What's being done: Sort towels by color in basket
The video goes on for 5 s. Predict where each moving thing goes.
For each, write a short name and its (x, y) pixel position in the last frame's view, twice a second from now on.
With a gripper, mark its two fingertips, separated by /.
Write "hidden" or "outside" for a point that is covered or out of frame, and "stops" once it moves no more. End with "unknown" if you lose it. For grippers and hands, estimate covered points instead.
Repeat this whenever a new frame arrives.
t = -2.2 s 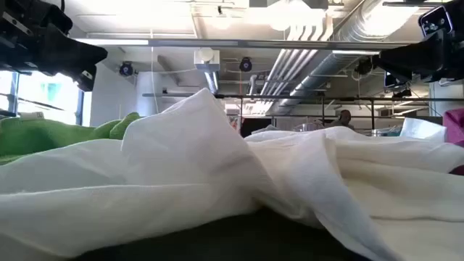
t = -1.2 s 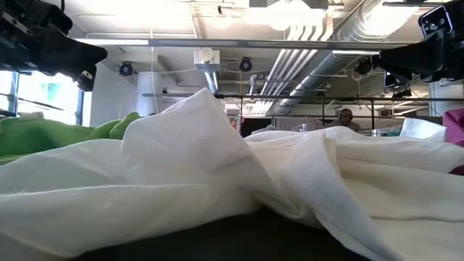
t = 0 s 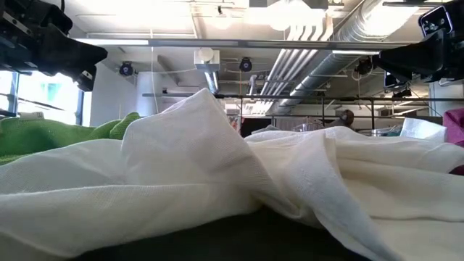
dark teal towel: (388, 147) (388, 147) (388, 147) (388, 147) (388, 147) (388, 147) hidden hidden hidden (332, 102) (333, 90)
left gripper: (107, 52)/(105, 56) (107, 41)/(106, 45) (100, 28)/(99, 32) (101, 22)/(99, 26) (107, 24)/(106, 29) (109, 25)/(107, 29) (108, 24)/(107, 29) (108, 23)/(106, 28) stops
right gripper: (372, 58)/(373, 62) (372, 54)/(372, 58) (383, 27)/(373, 36) (399, 0)/(386, 0) (373, 53)/(364, 58) (392, 110)/(388, 104) (400, 151)/(392, 144) (377, 142)/(369, 137) (342, 99)/(337, 95) (327, 79)/(324, 76) (337, 64)/(334, 61)

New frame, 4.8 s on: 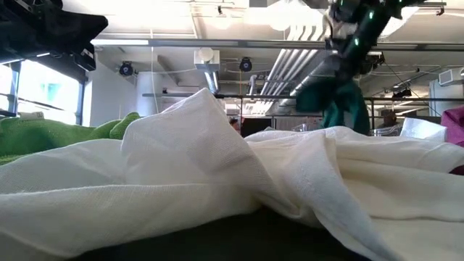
dark teal towel: (339, 109) (326, 62) (342, 101) (346, 124) (347, 130) (348, 135) (349, 137) stops
right gripper: (336, 88)/(334, 85) (338, 28)/(335, 25) (340, 87)/(337, 84) (339, 117)/(335, 114) (345, 109)/(336, 106) (337, 130)/(332, 127) (336, 137)/(332, 134) (338, 138)/(334, 136) (341, 139)/(336, 137) (349, 119)/(345, 117) (365, 122)/(363, 120)

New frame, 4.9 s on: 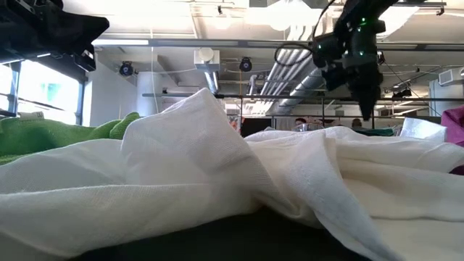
left gripper: (109, 22)/(107, 26) (109, 22)/(107, 26) (109, 22)/(107, 26) (109, 22)/(107, 26) (109, 25)/(108, 29) (109, 27)/(108, 30) (119, 21)/(117, 25) (144, 26)/(141, 30) (160, 53)/(160, 33) (128, 115)/(144, 77) (95, 165)/(113, 158)
right gripper: (367, 120)/(364, 119) (360, 128)/(357, 126) (347, 143)/(344, 141) (339, 129)/(336, 127) (340, 141)/(337, 139) (335, 123)/(332, 121) (303, 91)/(302, 86) (292, 88)/(292, 80) (294, 104)/(292, 95) (290, 117)/(287, 107) (288, 115)/(286, 106)

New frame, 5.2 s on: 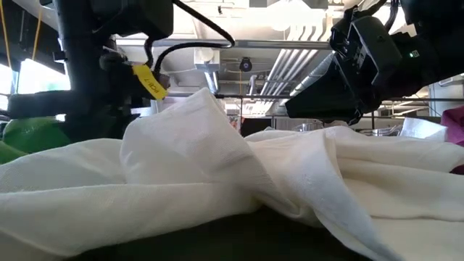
bright green towel: (57, 147) (138, 71) hidden hidden hidden hidden hidden hidden hidden hidden hidden
left gripper: (100, 165)/(107, 162) (161, 29)/(165, 26) outside outside outside outside outside outside outside outside outside

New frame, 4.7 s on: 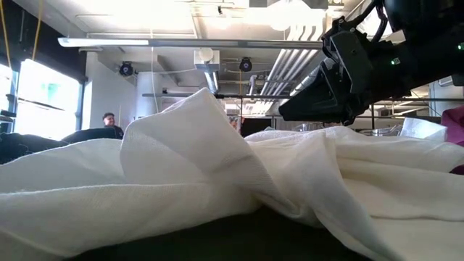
white towel: (239, 183) (239, 183) (239, 183) (239, 183) (238, 187) (235, 167) (242, 113) (258, 76) (265, 60) (261, 37) (261, 25)
left gripper: outside outside outside (161, 7)/(158, 12) (172, 25)/(169, 29) (178, 18)/(175, 21) (176, 0)/(173, 0) outside (257, 36)/(187, 33) (242, 31)/(191, 30) (230, 10)/(215, 11)
right gripper: (283, 118)/(279, 109) (283, 119)/(279, 109) (276, 110)/(277, 102) (249, 102)/(263, 77) (255, 150)/(248, 126) (260, 152)/(244, 141) (256, 93)/(252, 88) (266, 55)/(262, 50) (267, 34)/(263, 30) (262, 11)/(258, 8) (262, 0)/(258, 0)

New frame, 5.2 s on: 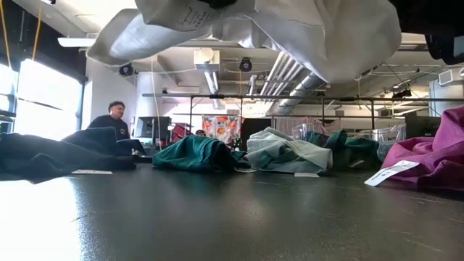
white towel: (261, 25) (228, 33) hidden hidden hidden hidden hidden hidden hidden hidden hidden
right gripper: (262, 0)/(258, 0) (304, 0)/(294, 0) (304, 11)/(303, 0) (304, 16)/(305, 0) (302, 20)/(305, 0) (302, 23)/(305, 0) (301, 23)/(305, 0) (301, 24)/(305, 0) (301, 24)/(305, 0) (300, 26)/(305, 0) (299, 28)/(304, 0)

